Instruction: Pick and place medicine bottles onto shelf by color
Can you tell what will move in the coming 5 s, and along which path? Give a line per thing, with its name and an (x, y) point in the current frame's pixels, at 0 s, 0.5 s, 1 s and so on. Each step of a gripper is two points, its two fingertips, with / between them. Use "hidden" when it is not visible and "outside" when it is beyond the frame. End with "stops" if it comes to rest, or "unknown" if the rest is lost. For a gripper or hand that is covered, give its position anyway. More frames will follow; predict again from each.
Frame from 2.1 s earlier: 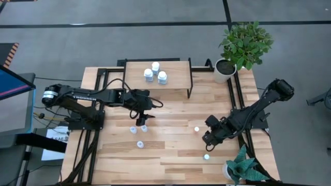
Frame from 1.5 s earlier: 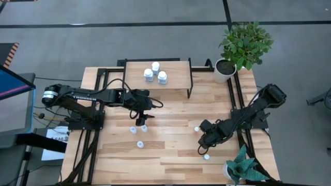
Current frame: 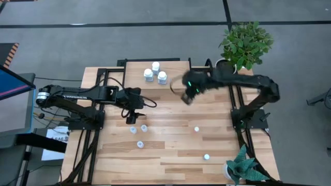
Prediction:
robot's right gripper: (186, 93)/(188, 90) (181, 75)/(183, 73) (182, 77)/(184, 73) (181, 76)/(185, 70) (194, 82)/(199, 76) (209, 112)/(213, 105) (203, 127)/(207, 120) (198, 129)/(201, 123) (197, 132)/(199, 126) stops

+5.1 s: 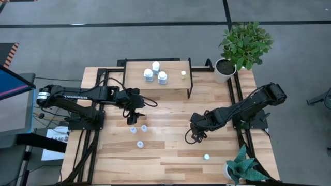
robot's right gripper: (195, 132)/(199, 125) (194, 134)/(198, 127) (194, 133)/(198, 126) (195, 131)/(197, 128) (186, 115)/(188, 112) (185, 88)/(187, 86) (183, 84)/(185, 81) (181, 82)/(183, 78) (180, 83)/(184, 77) (185, 78)/(189, 73) (201, 111)/(203, 105)

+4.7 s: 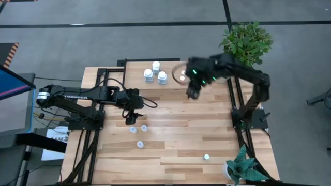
robot's right gripper: (189, 88)/(192, 82) (210, 128)/(212, 122) (211, 148)/(215, 142) (215, 144)/(218, 139) (210, 150)/(213, 146) (206, 154)/(211, 147) (205, 158)/(210, 152) (204, 160)/(209, 153) (205, 158)/(208, 155) (191, 154)/(193, 150) (178, 107)/(180, 104)

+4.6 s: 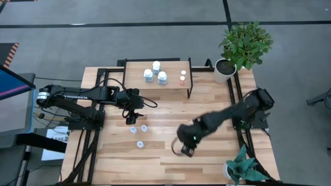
robot's right gripper: (187, 148)/(188, 144) (177, 96)/(178, 93) (182, 60)/(185, 58) (181, 62)/(183, 60) (185, 65)/(187, 63) (185, 67)/(187, 65) (186, 69)/(188, 67) (185, 70)/(187, 68) (183, 71)/(188, 66) (183, 66)/(188, 61) (187, 81)/(190, 75)

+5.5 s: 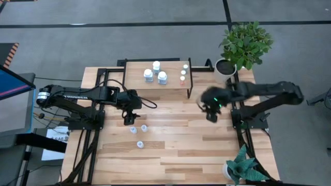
robot's left gripper: (140, 108)/(140, 116) (141, 108)/(140, 116) (141, 107)/(141, 116) (139, 112)/(140, 120) (141, 125)/(140, 134) (140, 138)/(138, 147) (141, 140)/(139, 148) (144, 142)/(142, 149) (143, 141)/(141, 148) (141, 141)/(140, 145) (140, 104)/(140, 108)
robot's right gripper: (201, 112)/(202, 107) (202, 113)/(202, 109) (204, 106)/(205, 103) stops

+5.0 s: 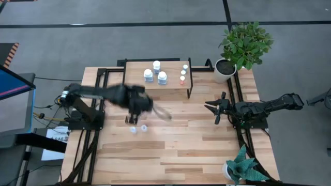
robot's left gripper: (140, 104)/(140, 108) (134, 70)/(135, 74) (135, 67)/(136, 70) (136, 65)/(137, 71) (137, 62)/(139, 68) (143, 81)/(144, 87) (143, 102)/(142, 108) (139, 118)/(138, 124) (142, 119)/(141, 126) (144, 122)/(143, 128) (144, 122)/(144, 129)

